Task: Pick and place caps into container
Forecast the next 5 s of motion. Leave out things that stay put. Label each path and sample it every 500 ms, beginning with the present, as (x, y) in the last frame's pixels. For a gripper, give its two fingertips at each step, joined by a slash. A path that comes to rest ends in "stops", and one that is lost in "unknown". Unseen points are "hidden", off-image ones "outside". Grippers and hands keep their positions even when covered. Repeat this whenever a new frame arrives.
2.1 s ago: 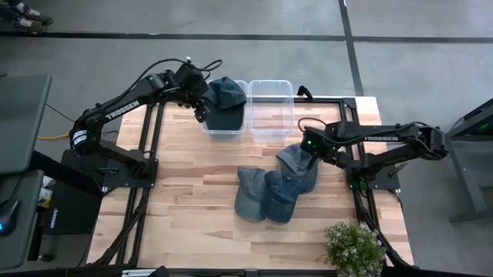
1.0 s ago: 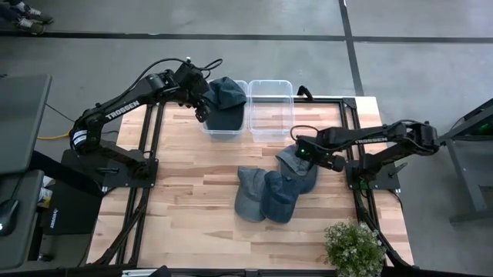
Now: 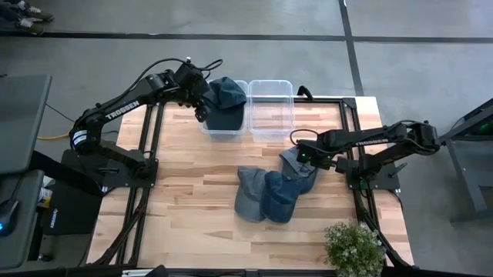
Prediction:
grey cap: (298, 170) (300, 169) (308, 168) (315, 162) (321, 156) (317, 133) (312, 106) (290, 94) (276, 93) (272, 97) (270, 102)
robot's left gripper: (202, 97)/(209, 106) (200, 96)/(206, 105) (200, 96)/(206, 106) (201, 99)/(208, 107) (201, 102)/(208, 109) (197, 102)/(204, 109) (185, 93)/(194, 98) (185, 89)/(194, 94) stops
robot's right gripper: (318, 166)/(319, 166) (320, 164)/(321, 164) (327, 159)/(328, 160) (337, 155)/(338, 155) (340, 148)/(340, 148) (342, 130)/(342, 130) (331, 103)/(332, 103) (304, 91)/(305, 91) (289, 89)/(289, 89) (285, 88)/(286, 89) (285, 94)/(285, 94)

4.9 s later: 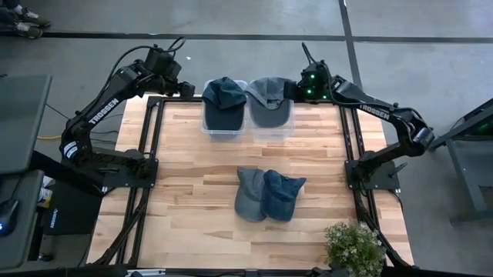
robot's left gripper: (183, 87)/(192, 91) (182, 87)/(192, 91) (182, 88)/(191, 92) (182, 89)/(191, 92) (182, 89)/(191, 92) (181, 92)/(190, 96) (181, 92)/(191, 96) (183, 93)/(192, 98) (185, 93)/(192, 100) (187, 96)/(194, 102) (189, 100)/(196, 104)
robot's right gripper: (284, 94)/(284, 94) (285, 94)/(286, 94) (283, 93)/(288, 94) (277, 94)/(284, 95) (284, 87)/(292, 88) (295, 80)/(302, 80) (300, 97)/(307, 94) (303, 118)/(310, 112) (299, 144)/(306, 135) (302, 172)/(305, 160) (296, 200)/(297, 187)

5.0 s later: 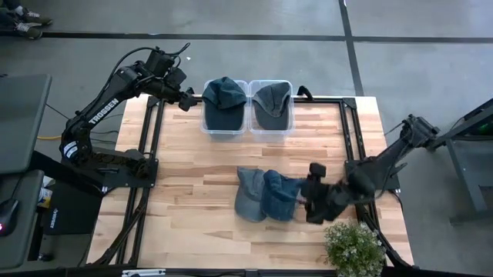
blue cap: (281, 195) (281, 195) (281, 195) (281, 195) (281, 195) (281, 195) (281, 195) (283, 194) (286, 193) (284, 184) (277, 152)
robot's right gripper: (296, 200)/(297, 187) (289, 217)/(290, 204) (282, 204)/(286, 193) (281, 202)/(285, 191) (280, 203)/(283, 192) (280, 201)/(282, 194) (281, 199)/(282, 197) (282, 199)/(282, 198) (286, 199)/(286, 199) (288, 189)/(288, 189) (280, 159)/(280, 159)

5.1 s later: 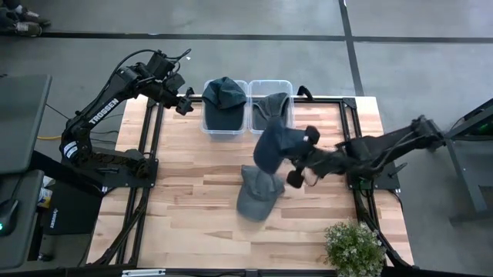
blue cap: (276, 145) (282, 108) (286, 91) (297, 82) (285, 79) (274, 75) (267, 72) (263, 71) stops
robot's left gripper: (185, 106)/(192, 110) (203, 95)/(207, 98) (224, 81)/(224, 82) (245, 72)/(240, 70) (255, 75)/(248, 72) (256, 76)/(249, 72) (256, 73)/(249, 70) (256, 72)/(249, 67) (256, 71)/(250, 67) stops
robot's right gripper: (281, 153)/(281, 153) (288, 118)/(288, 118) (291, 101)/(291, 101) (309, 95)/(309, 95) (302, 91)/(302, 91) (289, 85)/(289, 85) (280, 83)/(280, 83) (276, 81)/(276, 81) (276, 79)/(276, 79) (276, 80)/(276, 80) (276, 74)/(275, 73)

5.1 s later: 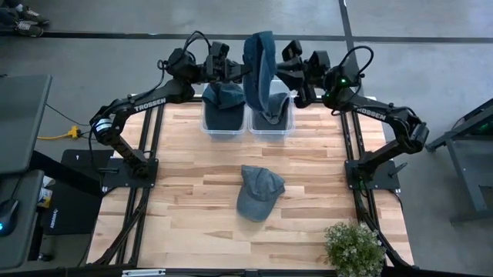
blue cap: (260, 71) (256, 68) (248, 73) (242, 81) (236, 91) (228, 93) (226, 99) (228, 106) stops
robot's left gripper: (254, 69)/(254, 69) (250, 62)/(250, 62) (240, 65)/(240, 65) (230, 78)/(231, 78) (224, 82)/(225, 82) (213, 84)/(214, 84) (208, 92)/(209, 92) (213, 101)/(213, 101) (214, 104)/(216, 104) (213, 104)/(218, 106) (203, 87)/(216, 94)
robot's right gripper: (276, 71)/(275, 68) (286, 68)/(282, 55) (301, 61)/(301, 49) (306, 70)/(308, 62) (304, 78)/(308, 71) (300, 85)/(304, 79) (299, 84)/(304, 77) (299, 84)/(304, 76) (299, 85)/(304, 76) stops

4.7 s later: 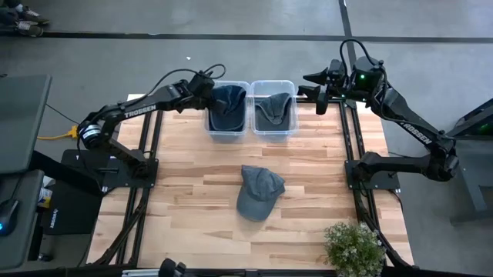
robot's left gripper: (209, 98)/(219, 103) (203, 83)/(216, 88) (214, 105)/(217, 106) (222, 139)/(222, 139) (228, 174)/(228, 174) (227, 185)/(227, 185) (233, 193)/(233, 193) (237, 196)/(237, 196) stops
robot's right gripper: (299, 87)/(303, 78) (299, 89)/(303, 80) (299, 91)/(303, 82) (302, 97)/(306, 88) (299, 128)/(300, 117) (287, 173)/(287, 164) (287, 177)/(290, 171) (282, 182)/(286, 175) (274, 180)/(279, 173) (272, 181)/(275, 175) (270, 179)/(274, 173)

